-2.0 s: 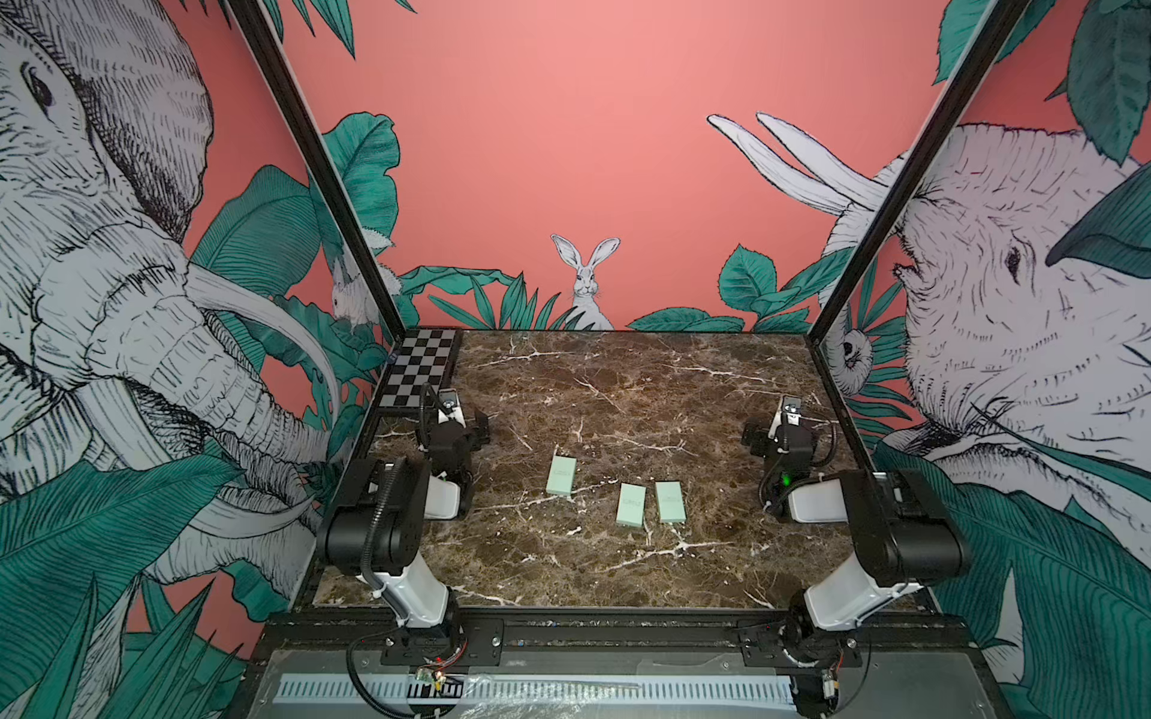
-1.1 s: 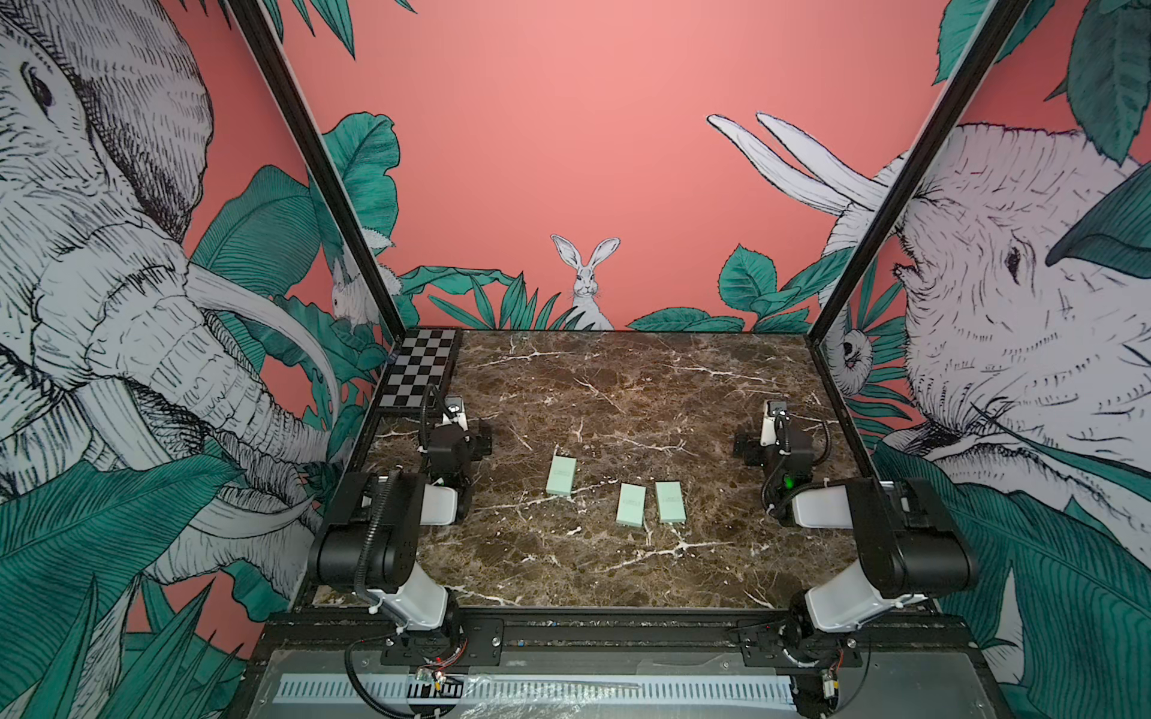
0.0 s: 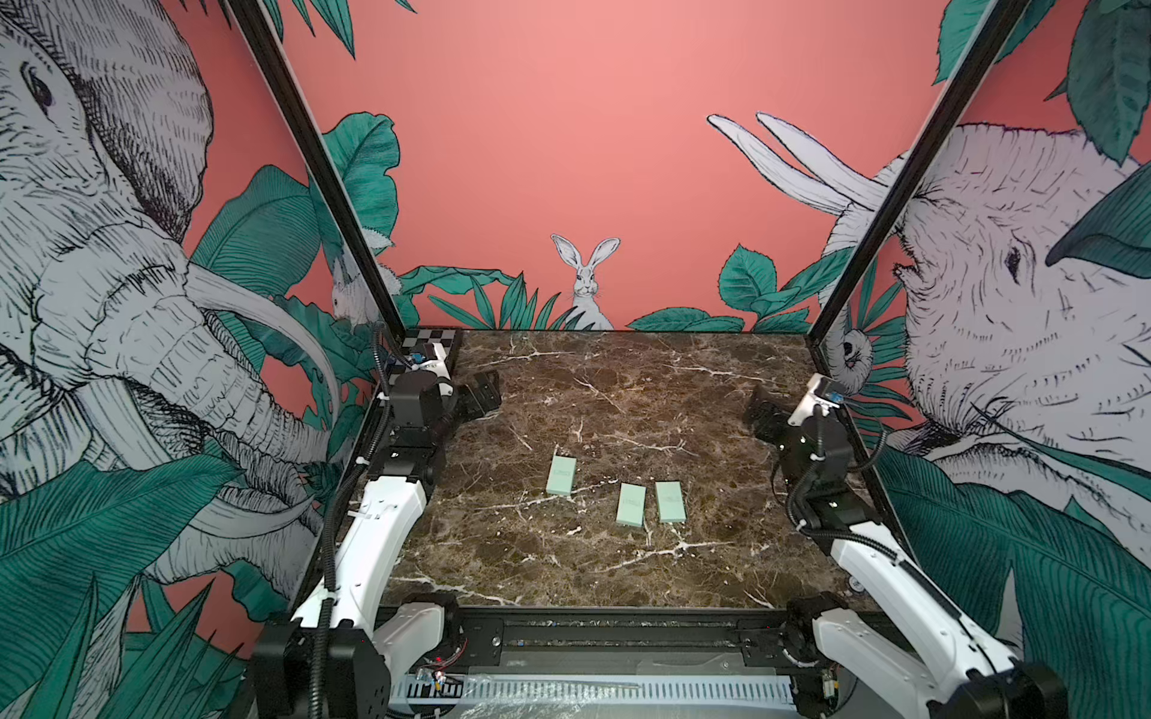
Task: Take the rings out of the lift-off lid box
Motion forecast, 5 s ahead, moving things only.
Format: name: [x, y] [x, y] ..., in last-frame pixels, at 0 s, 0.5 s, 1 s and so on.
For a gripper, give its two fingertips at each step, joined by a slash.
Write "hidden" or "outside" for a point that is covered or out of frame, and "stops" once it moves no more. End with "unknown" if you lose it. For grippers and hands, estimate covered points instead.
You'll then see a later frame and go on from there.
robot's left gripper: [458, 389]/[497, 374] [486, 430]/[529, 421] [495, 444]/[541, 441] [503, 450]/[550, 451] [511, 453]/[558, 457] [515, 456]/[562, 461] stops
robot's right gripper: [754, 386]/[795, 403] [694, 435]/[739, 438] [672, 477]/[717, 472] [668, 497]/[711, 490] [656, 510]/[693, 503] [660, 507]/[690, 503] [654, 503]/[682, 500] [657, 497]/[687, 496] [657, 493]/[691, 499] [655, 501]/[688, 508] [659, 506]/[683, 511]

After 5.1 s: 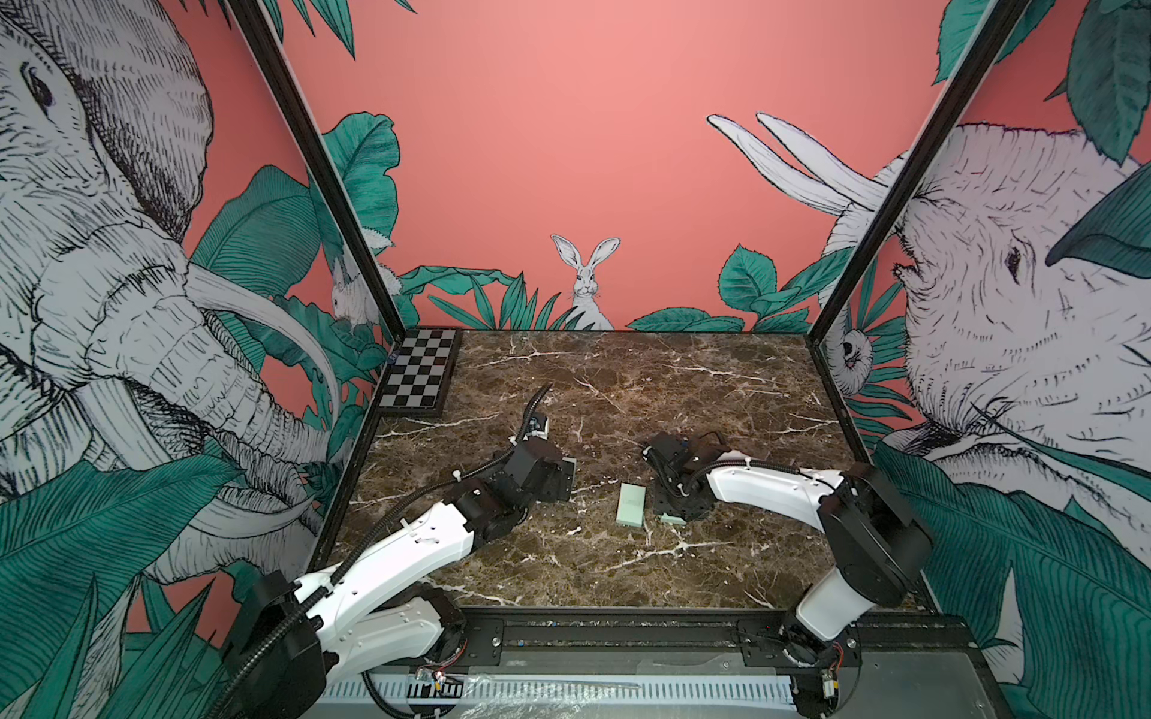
mint green box lid: [673, 505] [669, 489] [660, 469] [655, 474] [650, 478] stops
robot's left gripper: [520, 458]/[566, 465] [554, 472]/[596, 491] [593, 486]/[625, 517] [605, 484]/[633, 529] [620, 474]/[647, 520] [625, 469]/[652, 515] stops
robot's right gripper: [660, 506]/[683, 511] [661, 494]/[683, 495] [649, 482]/[668, 479] [647, 491]/[664, 486] [642, 494]/[658, 488] [638, 495]/[653, 489] stops

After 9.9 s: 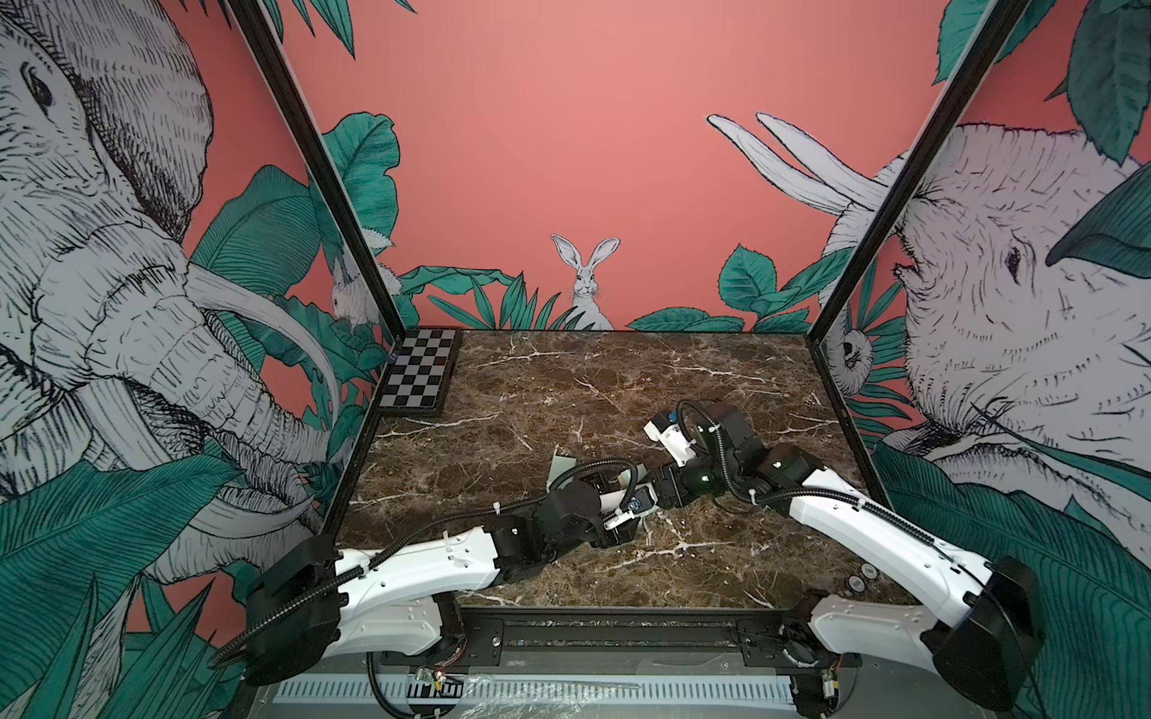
mint green box lid: [638, 482] [642, 480] [660, 474] [713, 455] [736, 473] [741, 479] [741, 481] [741, 485] [738, 488] stops
tan box base with black insert: hidden hidden [631, 484] [650, 490] [693, 483] stops
robot's left gripper: [623, 474]/[639, 512] [623, 473]/[640, 511] [620, 474]/[637, 511] [648, 477]/[662, 514] [688, 465]/[701, 499] [687, 469]/[701, 502] [694, 467]/[707, 499] [692, 471]/[704, 503] [684, 469]/[699, 510] [673, 421]/[699, 459] [642, 400]/[675, 423]
robot's right gripper: [633, 493]/[646, 487] [636, 491]/[650, 485] [651, 478]/[665, 473] [704, 454]/[724, 456] [728, 469]/[749, 473] [729, 475]/[750, 480] [729, 475]/[750, 480] [730, 476]/[751, 481] [728, 479]/[749, 484] [724, 483]/[749, 489] [711, 479]/[737, 484]

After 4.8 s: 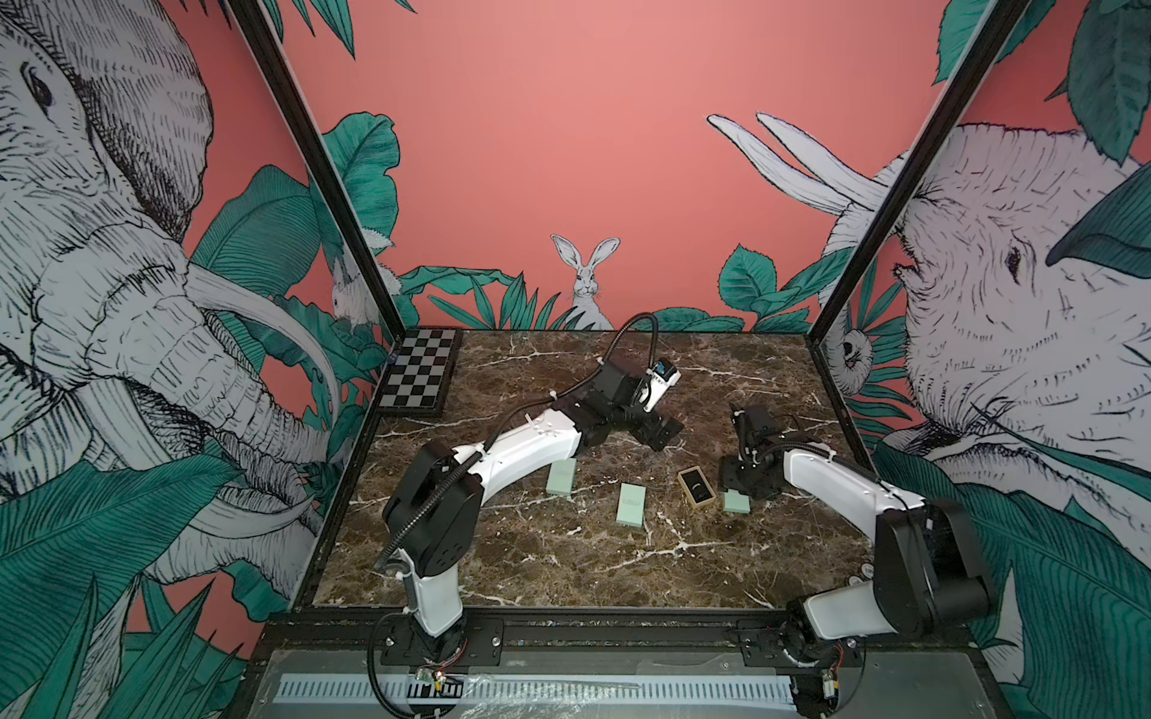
tan box base with black insert: [696, 485] [696, 485] [696, 485] [696, 485] [696, 485] [696, 485] [696, 485] [693, 480] [680, 470] stops
robot's left gripper: [652, 400]/[683, 429] [603, 400]/[640, 412] [600, 402]/[638, 414] [601, 403]/[638, 415] [600, 404]/[637, 416] [599, 405]/[636, 417] [598, 404]/[635, 417] [598, 405]/[635, 416] [588, 436]/[626, 436] [597, 452]/[637, 448] [597, 455]/[637, 449]
robot's right gripper: [721, 482]/[749, 489] [690, 493]/[712, 497] [690, 484]/[702, 487] [696, 488]/[707, 493] [698, 494]/[705, 497] [699, 492]/[705, 495] [698, 489]/[706, 493] [694, 485]/[702, 488] [683, 470]/[691, 472] [665, 456]/[675, 456] [672, 465]/[683, 466]

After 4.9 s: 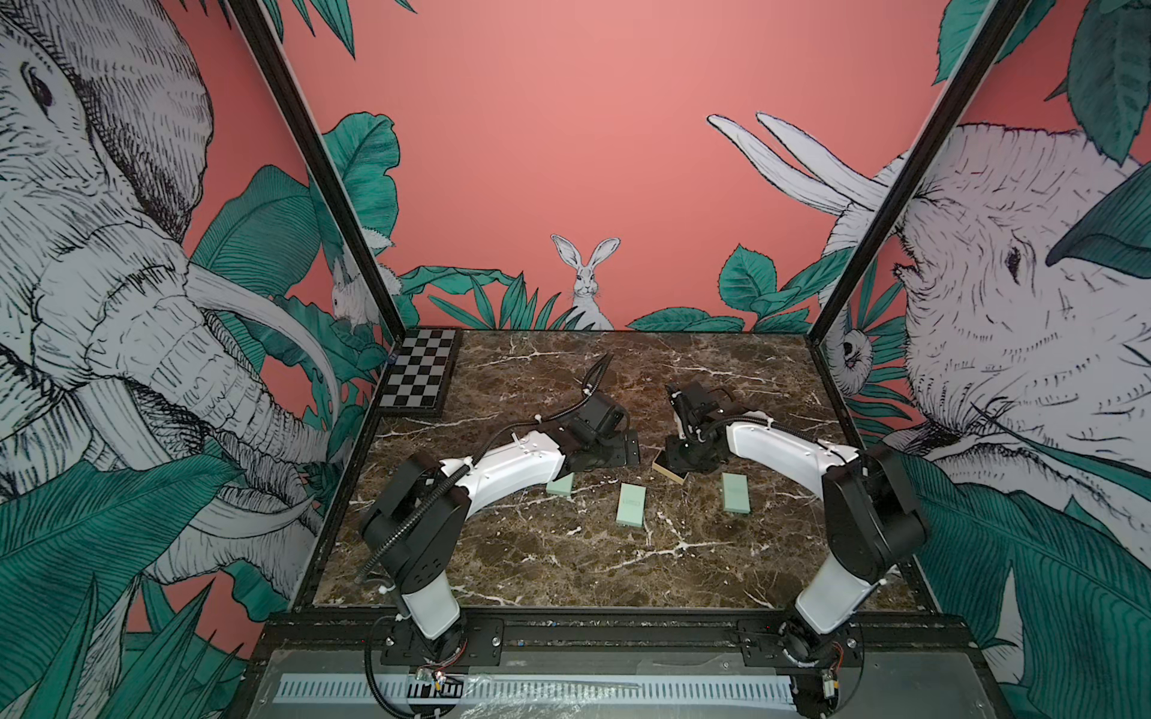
tan box base with black insert: [673, 466] [674, 467] [675, 467] [668, 466] [658, 463] [653, 463] [650, 464] stops
robot's left gripper: [598, 455]/[637, 449] [594, 454]/[634, 449] [593, 453]/[633, 449] [589, 463]/[628, 456] [592, 465]/[629, 457] [604, 465]/[634, 460] [613, 462]/[639, 458] stops
robot's right gripper: [671, 465]/[682, 466] [675, 469]/[685, 470] [680, 469]/[687, 470] [676, 467]/[680, 467] [664, 460]/[666, 460] [661, 462]/[663, 462] stops

